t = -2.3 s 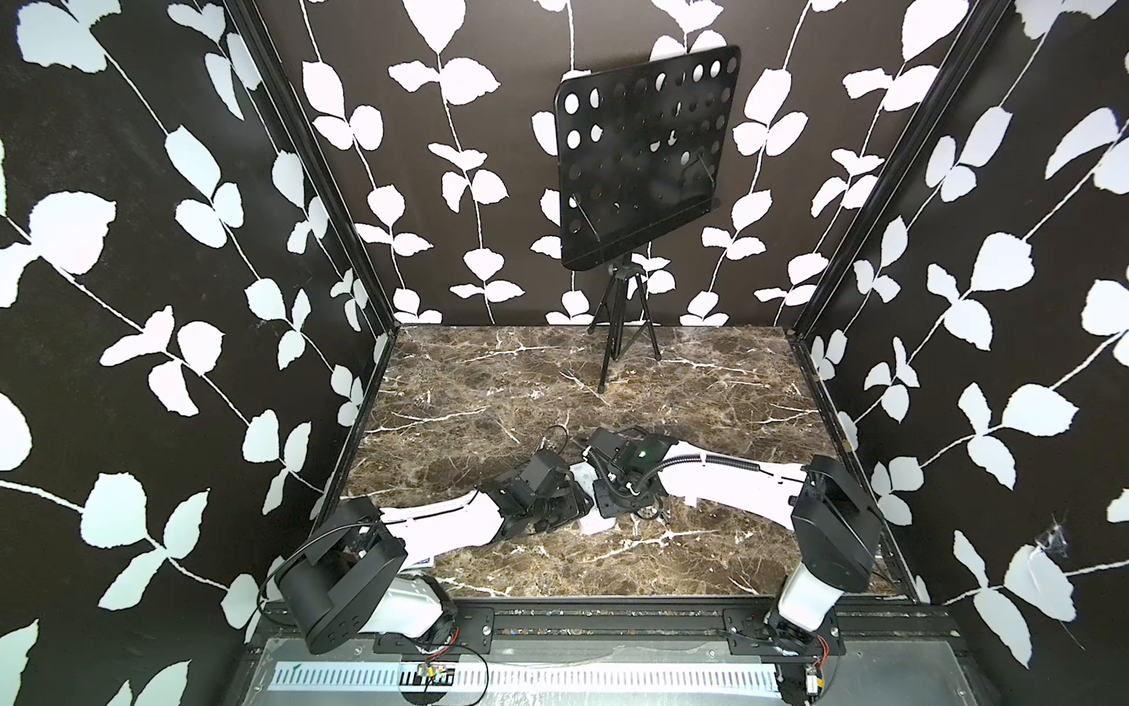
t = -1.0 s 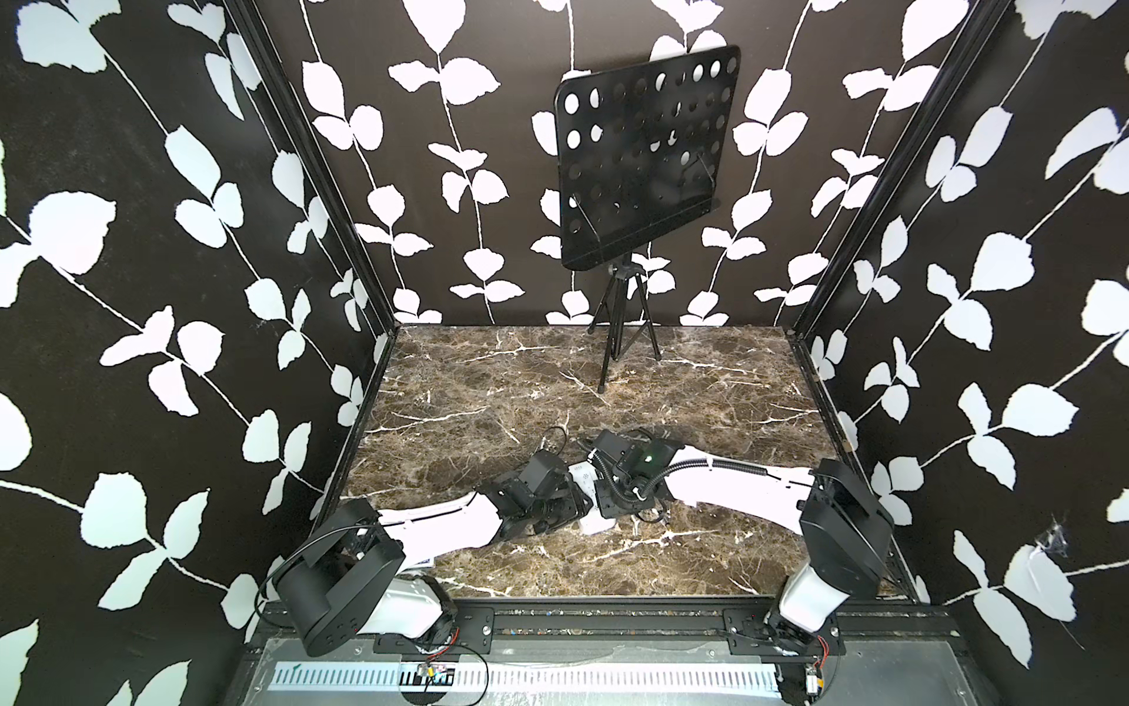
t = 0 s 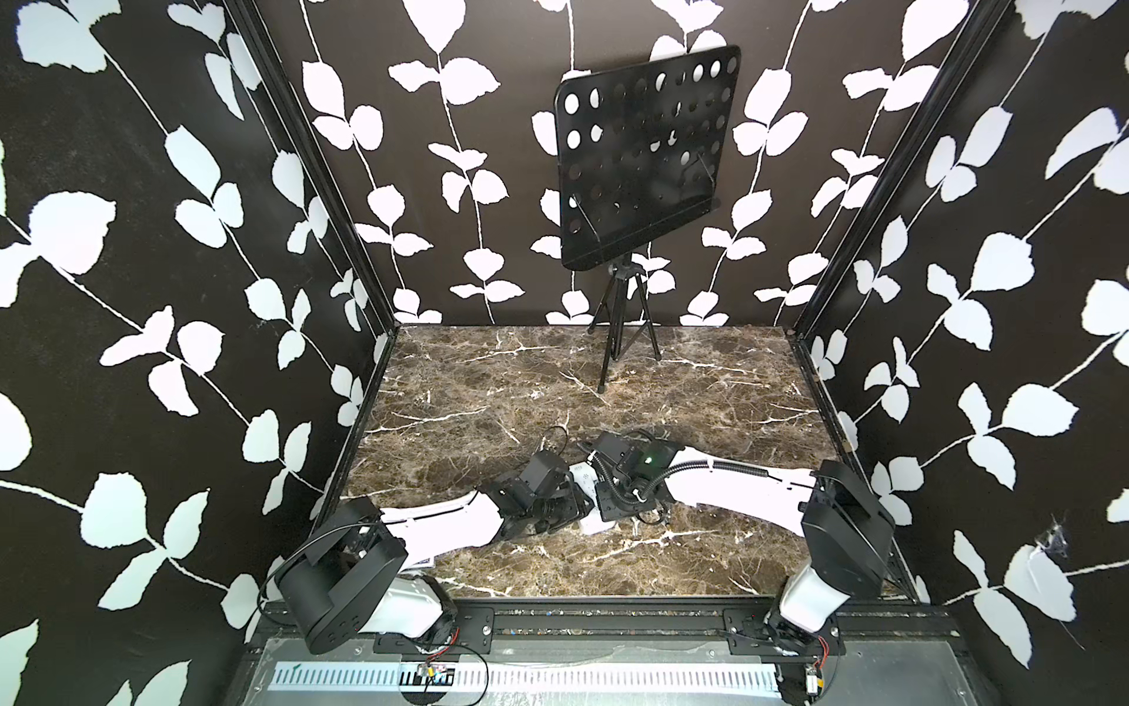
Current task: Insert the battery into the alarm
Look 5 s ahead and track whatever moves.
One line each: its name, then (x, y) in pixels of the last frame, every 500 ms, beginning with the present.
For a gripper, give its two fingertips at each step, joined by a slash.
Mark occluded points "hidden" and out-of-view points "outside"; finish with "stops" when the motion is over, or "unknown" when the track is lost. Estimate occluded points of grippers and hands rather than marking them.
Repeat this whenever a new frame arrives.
left gripper: (595, 507)/(586, 492) (594, 507)/(585, 492) (591, 506)/(582, 490) (590, 501)/(582, 487) (588, 501)/(579, 484) (587, 501)/(579, 484) (587, 501)/(579, 484) (588, 501)/(581, 485) (591, 500)/(584, 485) (593, 496)/(592, 483) (595, 492)/(607, 480)
right gripper: (605, 519)/(598, 494) (602, 513)/(596, 490) (603, 507)/(598, 485) (602, 497)/(595, 478) (595, 493)/(590, 475) (594, 492)/(588, 475) (593, 492)/(587, 475) (593, 492)/(588, 474) (598, 492)/(593, 474) (612, 499)/(607, 480) (633, 510)/(628, 489)

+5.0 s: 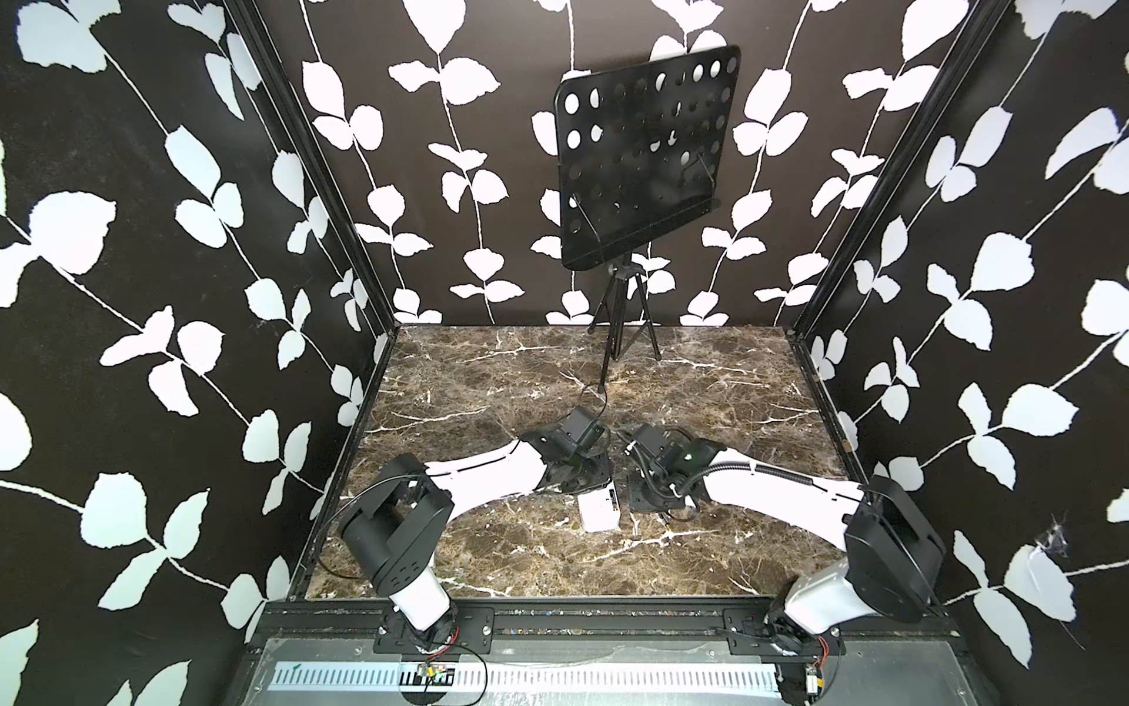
left gripper: (595, 492)/(607, 480) (600, 492)/(614, 484) (599, 492)/(613, 484) (594, 491)/(609, 482) (585, 487)/(598, 476) (584, 497)/(582, 481) stops
right gripper: (633, 510)/(628, 489) (635, 515)/(630, 492) (634, 516)/(628, 493) (627, 511)/(622, 489) (623, 502)/(618, 481) (617, 495)/(612, 474) (607, 498)/(600, 479) stops

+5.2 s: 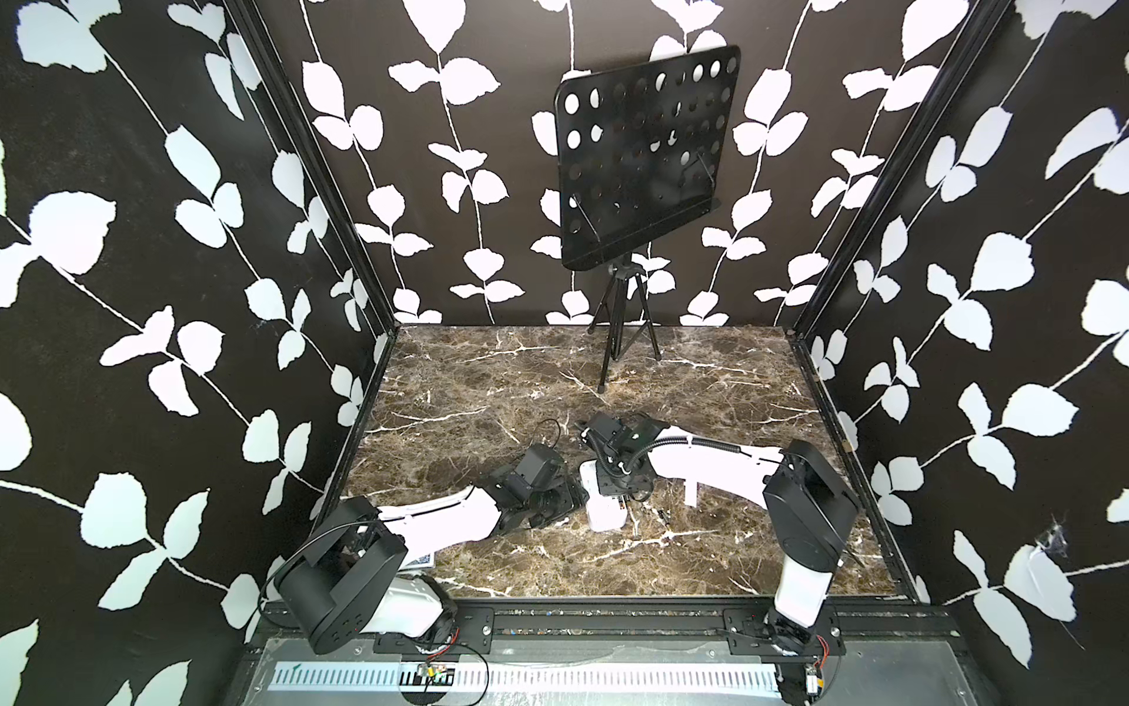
white alarm clock: (602, 496) (602, 492) (599, 490) (594, 490) (585, 488) (582, 480) (580, 471) (570, 463) stops
left gripper: (587, 501)/(582, 485) (589, 499)/(582, 484) (590, 497)/(583, 481) (591, 495)/(587, 478) (588, 495)/(591, 478) (584, 495)/(589, 479) (578, 491)/(587, 472) (565, 494)/(577, 467) (559, 493)/(570, 462) (564, 490)/(574, 455) (570, 487)/(580, 451)
right gripper: (603, 494)/(598, 475) (609, 491)/(603, 469) (610, 490)/(603, 467) (609, 489)/(603, 466) (607, 487)/(603, 464) (607, 481)/(602, 460) (603, 472)/(599, 456) stops

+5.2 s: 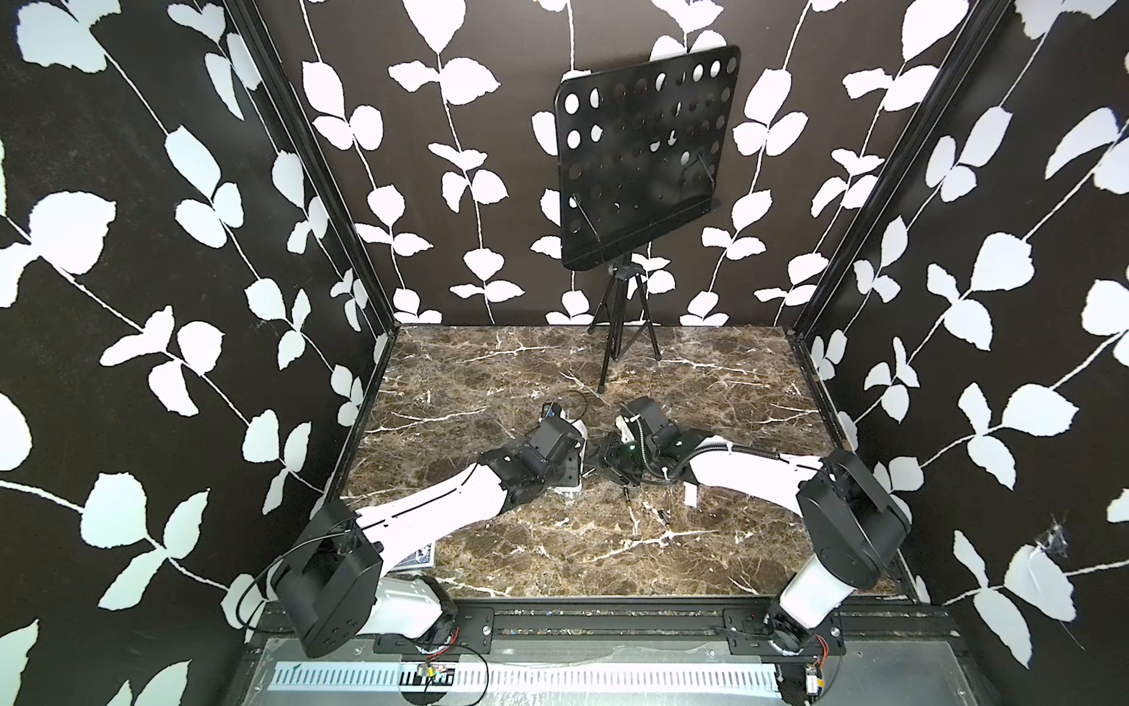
white alarm clock: (568, 457) (570, 455) (570, 469) (574, 469) (577, 471) (578, 473) (580, 479) (582, 487) (575, 493) stops
left gripper: (571, 485)/(580, 450) (571, 484)/(580, 452) (571, 494)/(580, 473) (571, 490)/(582, 467) (573, 490)/(584, 468) (575, 491)/(585, 471) (575, 497)/(586, 478) (575, 505)/(587, 485) (564, 511)/(575, 494) (548, 482)/(558, 469) (524, 397)/(534, 392)
right gripper: (602, 466)/(600, 452) (603, 464)/(602, 450) (596, 464)/(596, 448) (595, 472)/(596, 454) (596, 474)/(597, 456) (598, 476)/(598, 457) (600, 474)/(600, 456) (603, 471)/(602, 454) (607, 453)/(605, 437) (618, 447)/(616, 432) (640, 461)/(639, 445)

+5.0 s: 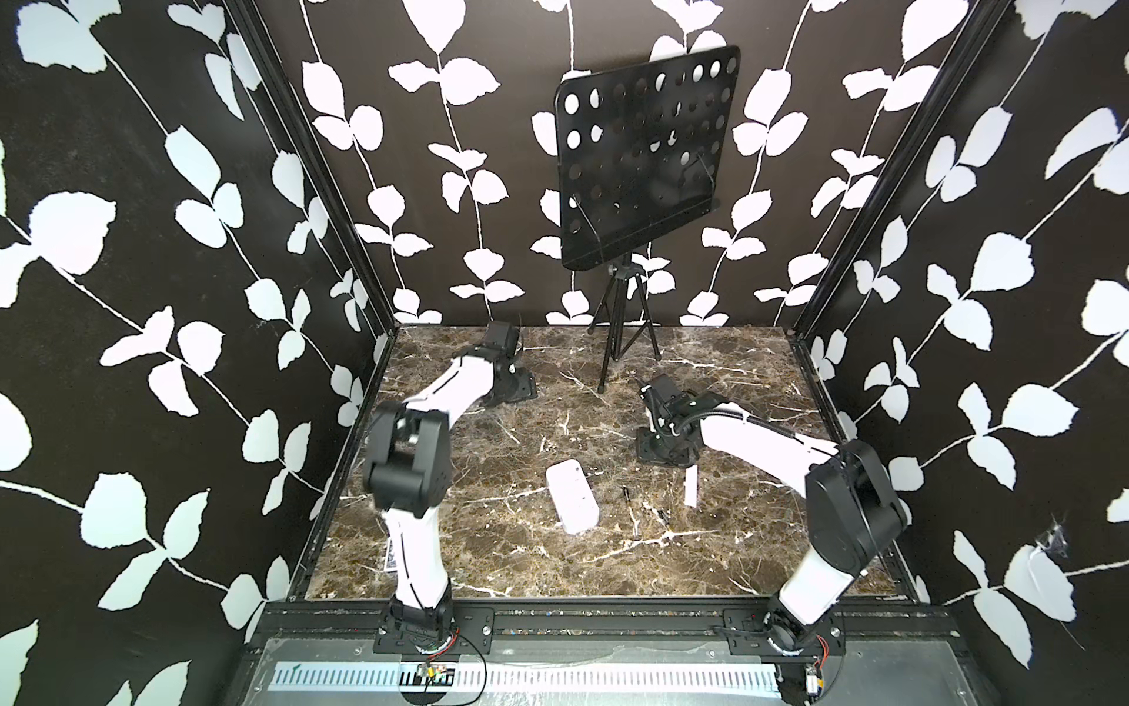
left gripper: (524, 397)/(534, 392) (513, 395)/(525, 390) (503, 394)/(516, 388) (492, 392)/(506, 387) (530, 392)/(539, 386) (568, 392)/(572, 385) (607, 399)/(607, 392) stops
right gripper: (640, 461)/(639, 445) (639, 458)/(637, 443) (638, 456)/(635, 441) (637, 454)/(633, 439) (636, 432)/(634, 423) (635, 411)/(635, 406) (633, 408)/(633, 402) (614, 397)/(612, 387) (607, 393)/(607, 387) stops

